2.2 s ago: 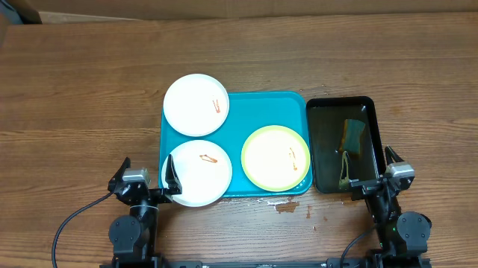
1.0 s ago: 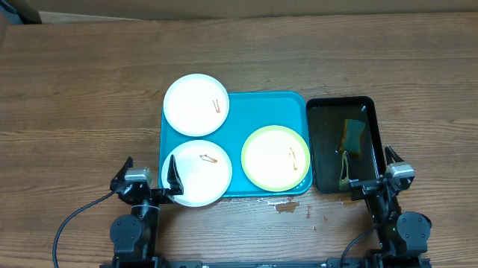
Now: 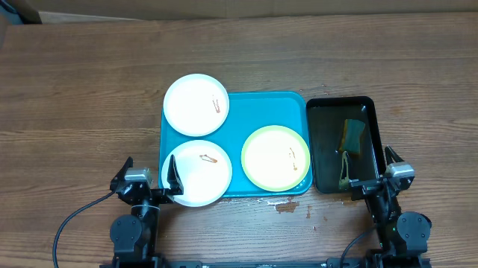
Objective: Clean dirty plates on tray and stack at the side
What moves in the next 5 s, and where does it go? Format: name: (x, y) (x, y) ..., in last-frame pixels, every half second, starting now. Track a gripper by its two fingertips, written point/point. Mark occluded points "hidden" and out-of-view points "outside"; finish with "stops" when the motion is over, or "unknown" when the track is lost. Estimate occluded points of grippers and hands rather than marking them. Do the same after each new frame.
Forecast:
robot's left gripper: (132, 159)/(171, 156) (132, 159)/(171, 156) (132, 159)/(171, 156) (131, 159)/(170, 156) (132, 160)/(171, 157) (120, 155)/(164, 154) (156, 132)/(192, 129) (202, 143)/(207, 142) (222, 139)/(243, 138) (237, 150)/(248, 149) (241, 152)/(246, 151)

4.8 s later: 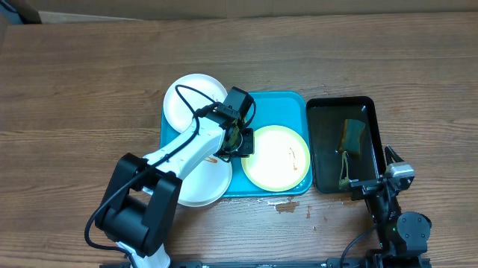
yellow plate: (276, 158) (276, 158) (275, 154) (274, 150) stops
robot's right gripper: (343, 154)/(383, 148) (343, 154)/(383, 148) (343, 154)/(383, 148) (343, 154)/(383, 148) (342, 155)/(382, 148) (348, 148)/(388, 140) (339, 118)/(377, 120) (341, 128)/(368, 133) (342, 142)/(365, 147) (339, 150)/(362, 155) (348, 151)/(351, 152)

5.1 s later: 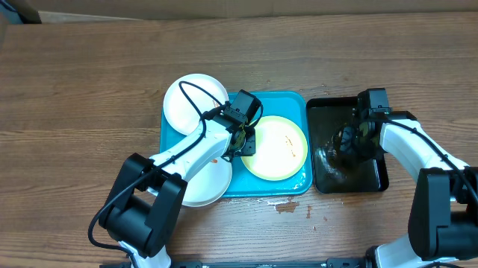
yellow plate: (274, 148) (274, 148) (274, 148) (274, 148) (274, 148) (274, 148) (274, 148) (274, 147) (273, 145) (271, 143) (265, 139)
green and yellow sponge: (350, 139) (350, 141) (349, 142) (350, 142) (351, 141) (351, 144) (351, 154) (348, 149) (346, 151) stops
robot's left gripper: (233, 148)/(247, 147) (233, 148)/(247, 147) (233, 148)/(247, 147) (232, 148)/(247, 147) (232, 148)/(247, 147) (232, 148)/(247, 147) (238, 146)/(243, 146) (235, 141)/(244, 141) (236, 143)/(242, 143) (236, 142)/(237, 142) (228, 141)/(230, 140)
robot's right gripper: (350, 153)/(350, 153) (337, 141)/(361, 147) (343, 143)/(355, 146) (337, 133)/(362, 139) (338, 131)/(364, 137) (351, 133)/(352, 133) (350, 144)/(351, 144) (344, 142)/(344, 142) (346, 145)/(346, 145) stops

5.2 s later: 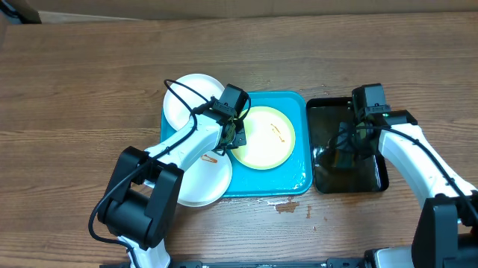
green and yellow sponge: (345, 153) (344, 150) (343, 151) (344, 138) (342, 134) (343, 135) (341, 133) (287, 114) (281, 130) (282, 131) (274, 141)
robot's right gripper: (341, 145)/(352, 146) (335, 150)/(353, 153) (342, 152)/(343, 152) (347, 132)/(347, 132) (347, 134)/(347, 134) (350, 134)/(350, 134) (339, 134)/(339, 134) (294, 120)/(294, 120) (288, 129)/(288, 129) (284, 133)/(284, 133) (271, 148)/(271, 148)

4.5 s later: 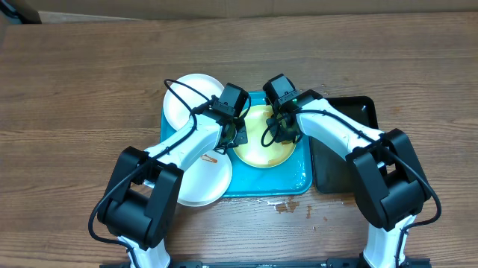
yellow plate: (264, 136) (264, 137) (265, 137) (265, 137) (265, 137) (265, 137) (265, 133) (264, 127) (265, 118) (280, 104) (312, 101)
green and yellow sponge: (282, 131) (274, 141) (296, 126) (331, 140) (352, 149) stops
robot's left gripper: (231, 139)/(231, 139) (231, 139)/(231, 139) (231, 140)/(232, 139) (231, 140)/(232, 139) (229, 140)/(233, 139) (227, 140)/(235, 139) (231, 138)/(232, 138) (231, 124)/(231, 124) (233, 113)/(233, 113) (242, 96)/(242, 96) (279, 91)/(279, 91)
robot's right gripper: (284, 133)/(284, 133) (271, 148)/(271, 148) (306, 126)/(306, 126) (345, 140)/(345, 140) (348, 150)/(358, 152) (365, 111)/(385, 117) (397, 103)/(431, 123) (398, 79)/(427, 101) stops

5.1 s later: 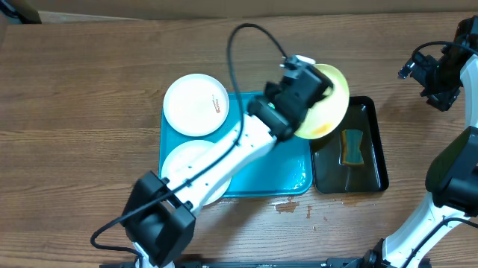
yellow plate: (319, 101) (340, 94) (344, 90) (348, 86) (323, 94) (202, 67) (154, 76) (130, 95) (110, 111) stops
robot's left gripper: (286, 89)/(286, 89) (313, 84)/(313, 84) (333, 74)/(333, 74) (330, 70)/(330, 70) (299, 80)/(299, 80) (162, 68)/(162, 68) (69, 110)/(69, 110) (82, 128)/(82, 128) (88, 137)/(102, 121) (123, 134)/(140, 120) (174, 159)/(197, 155)

